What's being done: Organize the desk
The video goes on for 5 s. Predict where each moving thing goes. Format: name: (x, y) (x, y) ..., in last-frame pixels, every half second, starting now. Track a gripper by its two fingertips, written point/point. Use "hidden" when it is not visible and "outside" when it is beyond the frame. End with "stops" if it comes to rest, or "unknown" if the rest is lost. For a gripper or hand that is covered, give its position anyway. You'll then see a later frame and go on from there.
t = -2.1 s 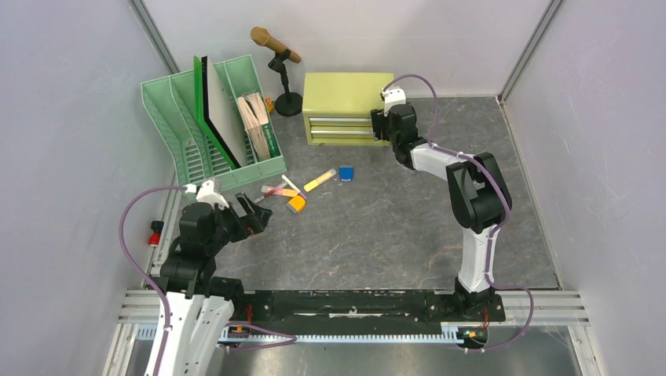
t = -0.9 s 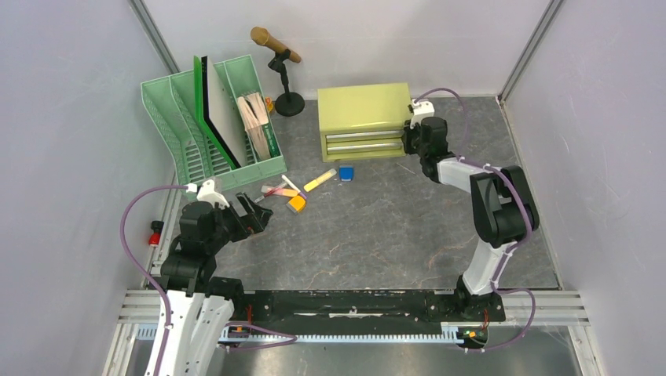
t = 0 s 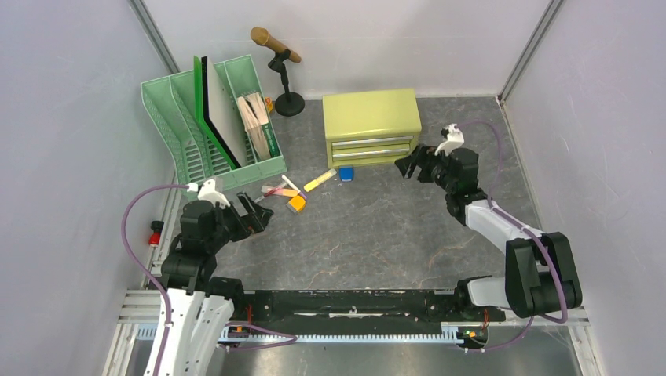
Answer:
yellow-green drawer with silver handle: (370, 137) (370, 137) (370, 137) (370, 137) (370, 137) (370, 137) (371, 139) (372, 142) (374, 149) stops
robot's right gripper: (397, 161)/(418, 162) (384, 171)/(395, 178) (373, 159)/(378, 167) (372, 148)/(375, 155) (370, 140)/(372, 146) (370, 139)/(371, 145) (370, 140)/(370, 140) (370, 150)/(370, 150) (374, 162)/(374, 162) (376, 169)/(376, 169) (377, 177)/(378, 182)

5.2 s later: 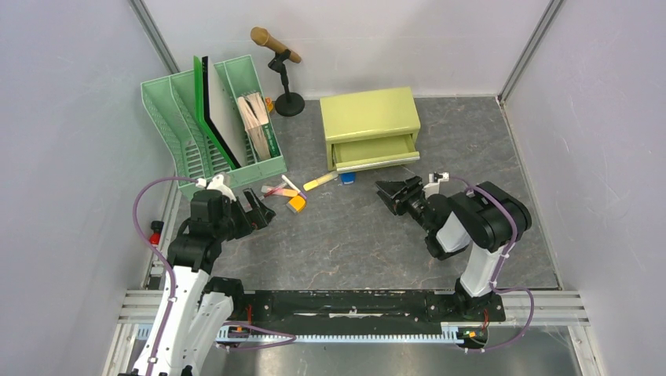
small orange block: (297, 204) (297, 204) (297, 204) (297, 204) (297, 204) hidden hidden (297, 204) hidden hidden (312, 183)
robot's left gripper: (249, 223)/(273, 213) (249, 224)/(273, 213) (262, 227)/(287, 220) (267, 198)/(297, 202) (272, 211)/(302, 216) (283, 208)/(311, 213) (284, 203)/(311, 211) (292, 199)/(315, 209) (294, 207)/(314, 215) (296, 207)/(309, 212) (300, 185)/(313, 189)
robot's right gripper: (376, 181)/(378, 190) (379, 178)/(386, 185) (400, 196)/(422, 202) (408, 208)/(431, 213) stops

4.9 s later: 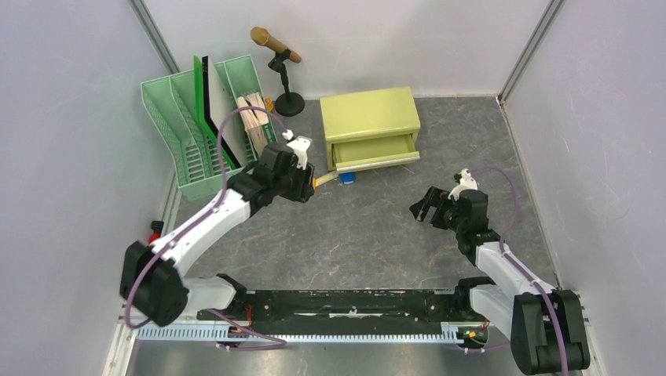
small orange block: (310, 185) (324, 169) (338, 152) (350, 135) (351, 140) (348, 148) hidden hidden hidden (347, 158) (347, 158)
robot's left gripper: (300, 187)/(313, 192) (306, 174)/(319, 179) (328, 153)/(340, 158) (344, 141)/(355, 144) (343, 147)/(355, 148) (339, 152)/(352, 153) (336, 152)/(357, 154) (336, 148)/(360, 149) (315, 158)/(343, 161) (295, 185)/(323, 183) (310, 211)/(334, 203)

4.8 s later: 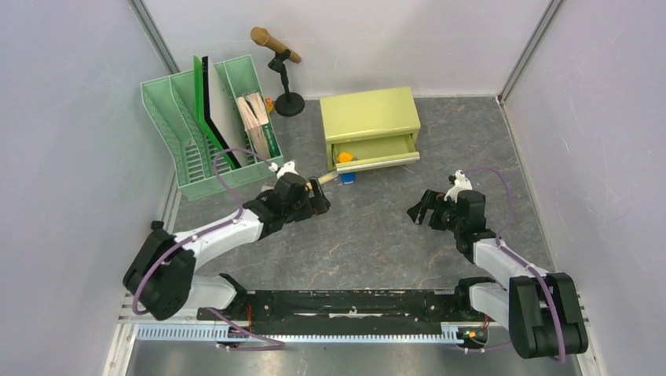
yellow-green drawer cabinet: (369, 128) (369, 128) (369, 128) (369, 128) (369, 128) (373, 127) (389, 123) stops
yellow-green drawer with silver handle: (375, 152) (375, 152) (374, 151) (374, 151) (374, 151) (377, 150) (396, 145) stops
small orange block: (347, 158) (347, 158) (346, 157) (346, 156) (346, 156) (349, 155) (367, 152) stops
robot's left gripper: (303, 211)/(328, 203) (315, 206)/(339, 197) (316, 185)/(338, 176) (301, 177)/(322, 168) (305, 158)/(325, 150) (309, 161)/(329, 155) (325, 152)/(346, 146) (327, 157)/(349, 151) (321, 178)/(344, 169) (331, 185)/(352, 177) (335, 179)/(357, 173)

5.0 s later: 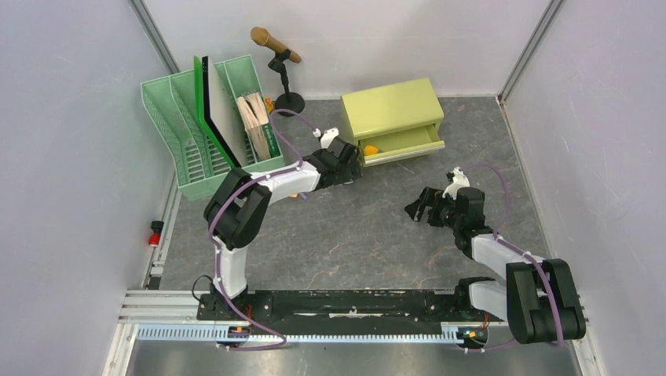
small blue block: hidden hidden hidden hidden hidden (356, 165) (370, 154) (380, 144) (380, 142) hidden hidden
robot's left gripper: (335, 179)/(357, 172) (336, 180)/(356, 178) (335, 176)/(353, 174) (337, 175)/(350, 174) (337, 179)/(350, 179) (347, 169)/(360, 169) (362, 155)/(375, 157) (373, 145)/(386, 147) (371, 146)/(384, 146) (370, 144)/(387, 142) (367, 143)/(391, 140)

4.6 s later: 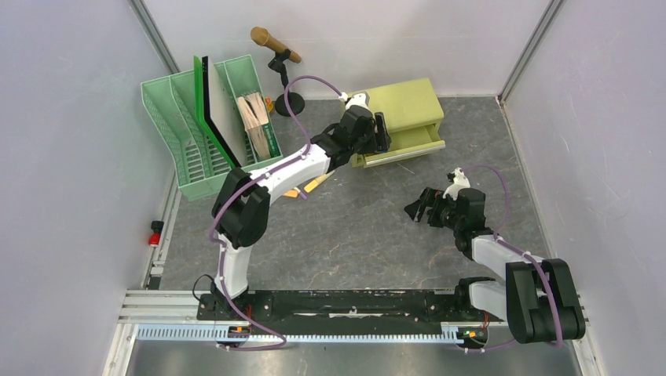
robot's left gripper: (368, 143)/(390, 140) (367, 142)/(391, 139) (332, 143)/(360, 139) (285, 191)/(313, 185) (266, 205)/(294, 194) (242, 210)/(265, 191) (213, 228)/(232, 203) (185, 234)/(196, 206) (171, 227)/(182, 200) (164, 231)/(178, 205) (155, 232)/(171, 209)

